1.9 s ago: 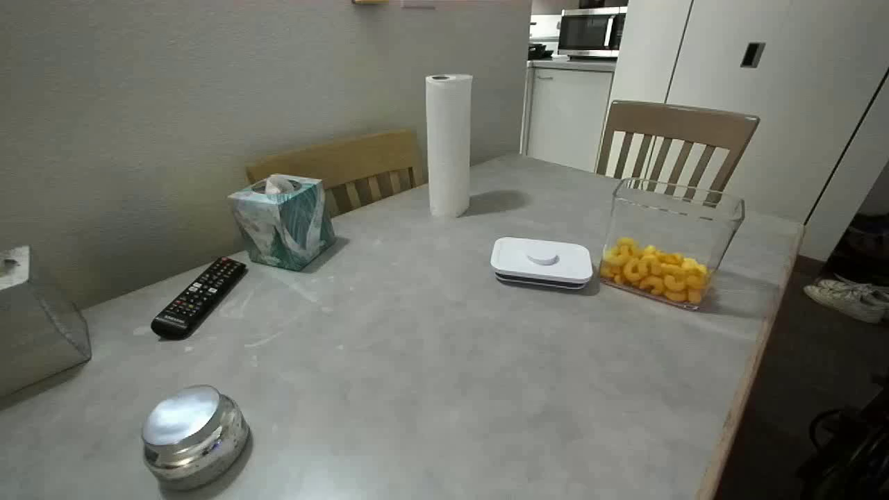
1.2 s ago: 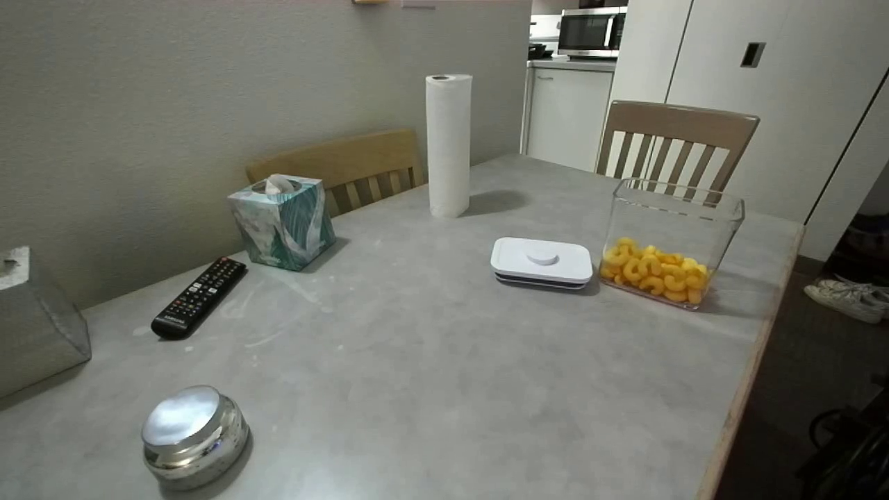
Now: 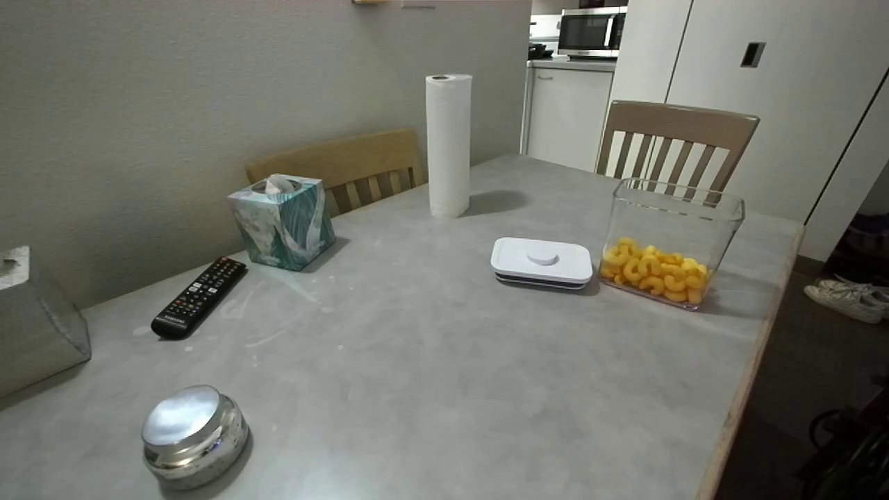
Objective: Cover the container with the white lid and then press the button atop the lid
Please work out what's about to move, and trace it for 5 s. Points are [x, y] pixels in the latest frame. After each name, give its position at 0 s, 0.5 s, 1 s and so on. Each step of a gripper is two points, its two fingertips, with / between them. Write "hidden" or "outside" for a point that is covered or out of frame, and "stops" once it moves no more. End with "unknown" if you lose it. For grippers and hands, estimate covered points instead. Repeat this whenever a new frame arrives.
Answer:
gripper: outside outside [633, 2]/[649, 10] [631, 8]/[652, 10] [616, 53]/[658, 33] [612, 122]/[638, 112] [606, 123]/[627, 114] [584, 147]/[591, 150] [574, 159]/[580, 164] [567, 191]/[572, 199] [561, 201]/[568, 212]

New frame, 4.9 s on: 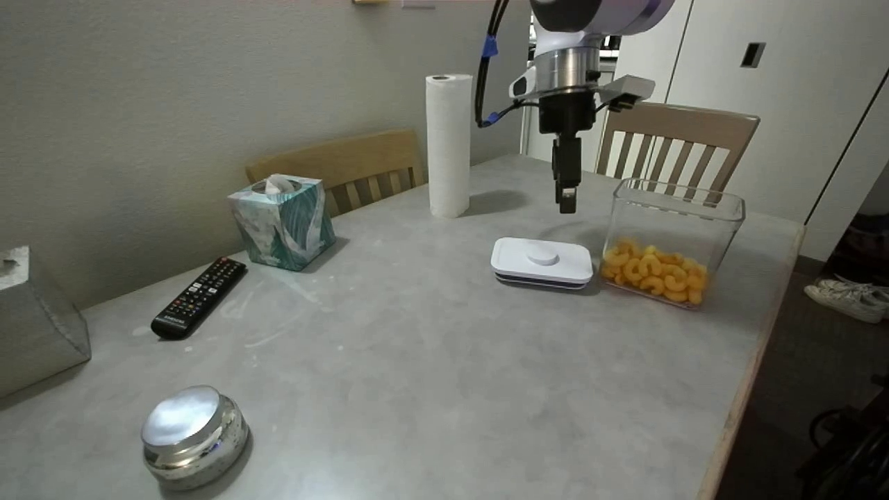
gripper: [562, 203]/[568, 213] [555, 204]/[561, 214] [544, 221]/[548, 232] [529, 225]/[532, 237] [521, 237]/[526, 249] [517, 237]/[522, 248] [528, 251]/[529, 263] [535, 250]/[531, 263] [546, 248]/[543, 263] [547, 246]/[553, 261] [540, 243]/[538, 261]

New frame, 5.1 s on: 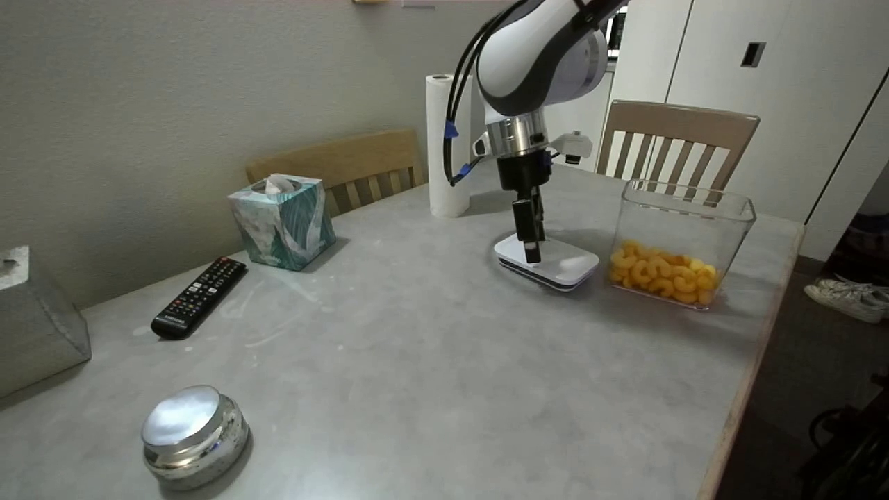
white rectangular lid: [546, 261] [537, 255] [533, 253] [533, 253] [534, 253] [534, 252] [535, 251] [535, 251] [532, 253] [534, 248] [535, 243]
gripper: [538, 243]/[535, 261] [528, 238]/[516, 258] [514, 233]/[502, 253] [512, 227]/[499, 247] [538, 235]/[527, 256] [551, 238]/[540, 259] [549, 236]/[538, 257] [547, 233]/[536, 252] [542, 240]/[536, 252] stops

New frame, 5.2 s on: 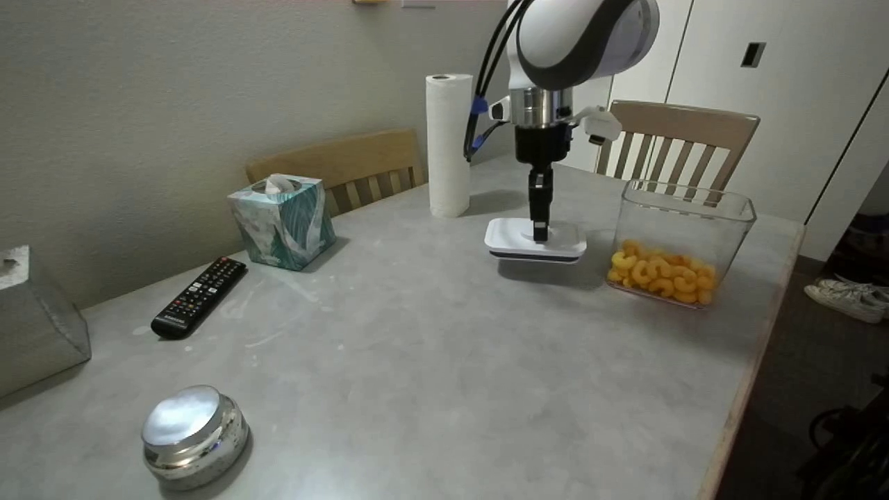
white rectangular lid: [536, 240] [547, 203] [549, 169] [553, 173] [574, 160] [610, 146] [630, 156] [626, 164] [610, 162] [614, 165] [642, 173]
gripper: [541, 227]/[541, 239] [552, 191]/[554, 201] [552, 157]/[557, 166] [552, 163]/[557, 172] [578, 148]/[578, 157] [618, 130]/[612, 136] [644, 148]/[635, 157] [642, 150]/[632, 161] [614, 146]/[604, 156] [618, 150]/[605, 160] [653, 158]/[638, 170]

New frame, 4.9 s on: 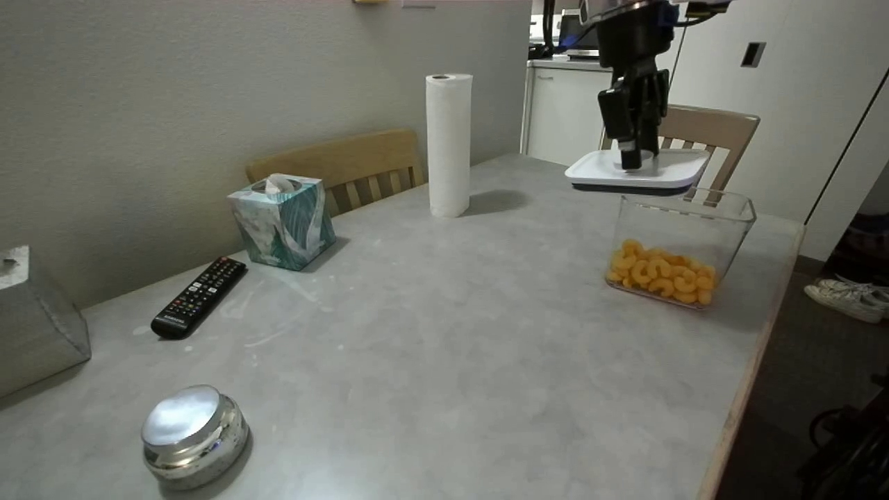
white rectangular lid: [638, 171] [660, 182] [665, 182] [668, 180] [667, 179] [662, 178] [662, 176] [676, 171] [699, 164] [740, 175] [759, 187]
clear container of cheese puffs: [678, 244] [679, 244] [682, 243] [686, 241] [689, 240] [689, 240] [693, 239] stops
gripper: [647, 157]/[632, 168] [670, 167]/[657, 179] [676, 167]/[666, 179] [680, 165]/[673, 177] [679, 165]/[672, 177] [674, 165]/[666, 177] [668, 164]/[659, 176] [687, 156]/[676, 167] [707, 144]/[695, 154] [757, 162]/[740, 172] [777, 179]/[761, 186]

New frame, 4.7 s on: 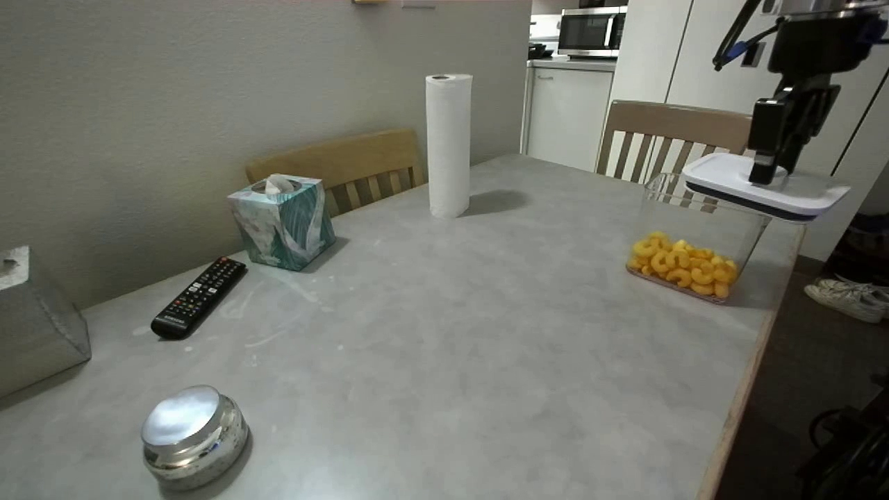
white rectangular lid: [764, 186] [754, 187] [744, 189] [729, 183] [720, 187] [716, 192] stops
gripper: [777, 172]/[759, 181] [771, 181]/[758, 187] [756, 177]/[750, 185] [738, 164]/[734, 172] [729, 172]/[726, 180] [725, 181]/[720, 188] [732, 168]/[717, 178] [746, 156]/[729, 164] [746, 159]/[741, 161] [745, 167]/[745, 167] [740, 165]/[740, 165]

